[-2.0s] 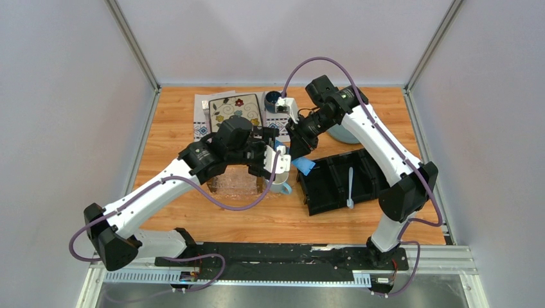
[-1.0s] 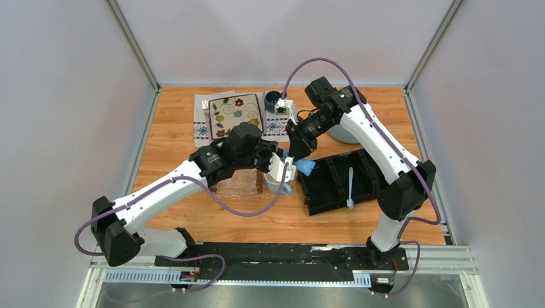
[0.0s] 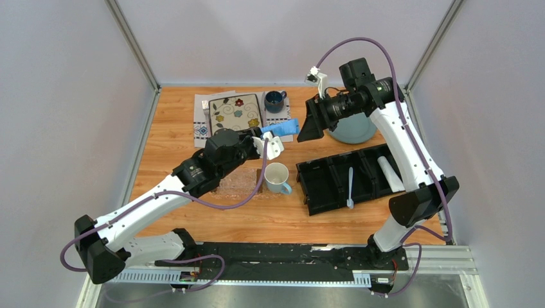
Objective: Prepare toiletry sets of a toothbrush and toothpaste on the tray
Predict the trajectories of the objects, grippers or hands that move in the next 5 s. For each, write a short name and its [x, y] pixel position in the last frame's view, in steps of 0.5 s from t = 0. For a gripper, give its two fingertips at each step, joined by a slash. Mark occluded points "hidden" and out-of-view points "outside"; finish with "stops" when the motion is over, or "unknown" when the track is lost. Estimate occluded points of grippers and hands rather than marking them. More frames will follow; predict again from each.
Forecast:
blue toothpaste tube: [279, 129] [278, 123] [278, 123] [278, 125] [281, 132] [278, 143] [274, 151] [273, 151] [271, 148] stops
robot's left gripper: [257, 128]/[261, 136] [255, 124]/[259, 131] [255, 124]/[260, 131] [257, 127]/[262, 138] [254, 122]/[260, 140] [268, 135]/[270, 153] [275, 140]/[275, 157] [276, 140]/[275, 157] [272, 141]/[272, 158] [271, 145]/[270, 162] [271, 151]/[271, 158]
robot's right gripper: [299, 139]/[306, 132] [289, 127]/[295, 124] [286, 123]/[288, 122] [288, 124]/[288, 124] [297, 126]/[297, 126] [290, 142]/[290, 141] [286, 148]/[286, 148] [285, 148]/[285, 148] [285, 146]/[285, 146] [284, 143]/[284, 142] [283, 142]/[283, 142]

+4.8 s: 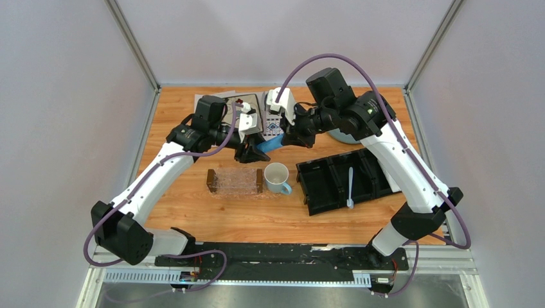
blue toothpaste tube: [270, 145] [270, 143] [272, 138] [269, 123] [264, 107] [263, 103] [264, 103] [266, 109] [268, 120] [270, 132] [268, 135]
robot's left gripper: [271, 148]/[271, 159] [271, 151]/[271, 159] [272, 148]/[272, 155] [270, 136]/[271, 143] [272, 122]/[273, 128] [273, 118]/[273, 124] [275, 120]/[276, 126] [276, 120]/[276, 127] [265, 123]/[269, 140] [254, 111]/[259, 131] [260, 110]/[264, 129]
robot's right gripper: [283, 142]/[283, 142] [283, 142]/[283, 142] [283, 140]/[287, 124] [285, 126]/[295, 105] [276, 119]/[287, 99] [263, 117]/[271, 97] [260, 113]/[263, 104] [259, 112]/[260, 111] [263, 115]/[264, 113] [269, 132]/[269, 130] [266, 138]/[266, 136]

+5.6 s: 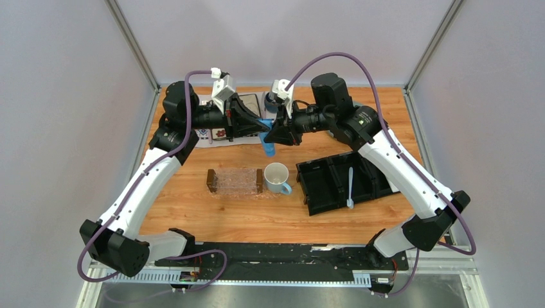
blue toothpaste tube: [267, 137] [260, 137] [236, 155] [230, 158] [221, 159] [219, 164] [217, 167] [217, 168] stops
robot's left gripper: [270, 126]/[270, 126] [259, 126]/[259, 126] [239, 144]/[239, 144] [231, 150]/[231, 150] [221, 150]/[221, 150] [219, 156]/[219, 156] [218, 159]/[218, 159] [218, 160]/[218, 160] [218, 160]/[218, 160] stops
robot's right gripper: [265, 139]/[265, 137] [266, 148]/[271, 132] [276, 151]/[282, 134] [286, 152]/[293, 135] [289, 152]/[296, 136] stops

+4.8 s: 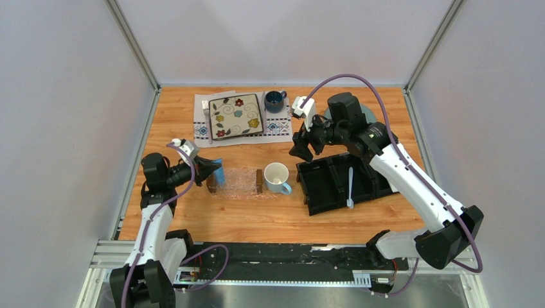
robot's left gripper: [220, 163]/[220, 163] [220, 165]/[220, 165] [221, 167]/[222, 168] [219, 170]/[225, 178] [217, 167]/[225, 178] [216, 167]/[223, 176] [216, 167]/[219, 171] [215, 168]/[217, 170] [211, 165]/[221, 177] [205, 155]/[218, 169] [198, 142]/[213, 158]
robot's right gripper: [290, 152]/[298, 136] [290, 153]/[297, 137] [289, 153]/[297, 137] [291, 153]/[298, 137] [298, 154]/[306, 139] [300, 155]/[309, 140] [301, 158]/[309, 143] [301, 159]/[309, 144] [309, 155]/[320, 141] [336, 153]/[350, 141] [367, 163]/[385, 155]

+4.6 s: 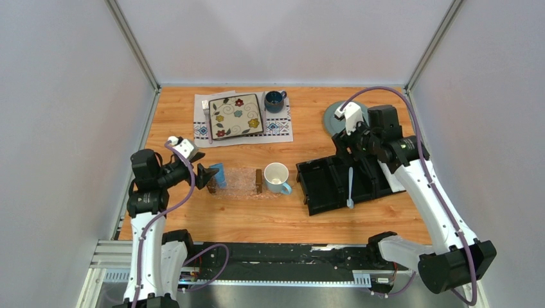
white toothpaste tube: [390, 174] [390, 174] [390, 174] [390, 174] [389, 173] [390, 171] [391, 171] [391, 168] [389, 160] [371, 146] [331, 143]
robot's left gripper: [205, 155]/[218, 168] [198, 141]/[212, 157] [198, 137]/[212, 153] [201, 137]/[214, 152] [202, 138]/[214, 154] [202, 138]/[214, 154] [202, 138]/[214, 154] [203, 140]/[215, 156] [205, 139]/[216, 155] [221, 135]/[230, 154] [255, 129]/[261, 152]
robot's right gripper: [338, 154]/[352, 141] [369, 163]/[386, 156] [381, 175]/[398, 168] [383, 180]/[399, 173] [384, 180]/[399, 173] [387, 179]/[397, 175] [392, 180]/[395, 178] [392, 175]/[394, 174] [395, 167]/[396, 166] [384, 157]/[386, 156] [341, 150]/[342, 149]

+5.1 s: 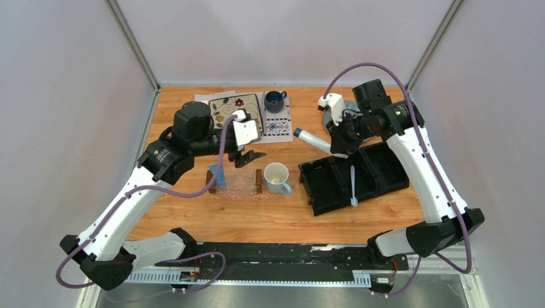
white toothpaste tube: [321, 143] [306, 154] [301, 155] [300, 156] [290, 150] [276, 128] [268, 100] [273, 90] stops
robot's left gripper: [262, 129]/[267, 153] [279, 135]/[279, 160] [278, 135]/[276, 155] [276, 141]/[275, 150] [267, 143]/[268, 151] [253, 132]/[258, 140] [257, 117]/[263, 123] [271, 111]/[275, 116] [276, 109]/[280, 114] stops
robot's right gripper: [332, 151]/[333, 150] [308, 156]/[308, 155] [302, 155]/[303, 154] [301, 156]/[302, 155] [298, 148]/[304, 133] [296, 134]/[308, 113] [286, 122]/[297, 101] [274, 109]/[283, 90] [268, 104]/[276, 87] [264, 103]/[267, 94] [264, 103]/[265, 100]

